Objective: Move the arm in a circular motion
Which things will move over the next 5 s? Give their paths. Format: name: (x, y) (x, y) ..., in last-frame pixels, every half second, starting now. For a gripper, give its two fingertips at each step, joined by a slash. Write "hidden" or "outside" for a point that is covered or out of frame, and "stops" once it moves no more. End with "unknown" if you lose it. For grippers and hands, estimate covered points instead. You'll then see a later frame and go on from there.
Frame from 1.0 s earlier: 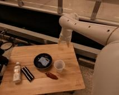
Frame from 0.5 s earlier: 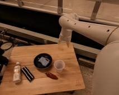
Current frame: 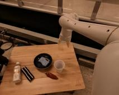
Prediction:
robot's right gripper: (59, 44)/(69, 47) (59, 44)/(69, 47) (59, 44)/(69, 47) (57, 45)/(68, 47) (50, 45)/(61, 46) (45, 48)/(56, 48) (44, 50)/(56, 50) (46, 49)/(58, 49) (46, 49)/(57, 48) (45, 50)/(57, 49) (44, 51)/(56, 50)

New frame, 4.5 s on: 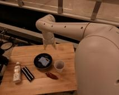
robot's right gripper: (45, 50)/(57, 49) (44, 51)/(56, 50) (45, 50)/(56, 49) (44, 51)/(56, 50) (45, 51)/(56, 49) (45, 52)/(56, 49) (45, 52)/(56, 49) (46, 52)/(57, 50) (45, 52)/(56, 49) (48, 49)/(59, 46) (58, 43)/(69, 42)

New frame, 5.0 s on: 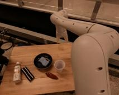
robot's right gripper: (58, 43)/(69, 42) (61, 45)/(71, 43) (53, 45)/(64, 43) (45, 49)/(56, 46) (41, 55)/(52, 51) (45, 58)/(57, 54) (48, 57)/(60, 53) (49, 55)/(60, 51) (47, 55)/(58, 51) (45, 49)/(56, 47) (49, 41)/(59, 41)

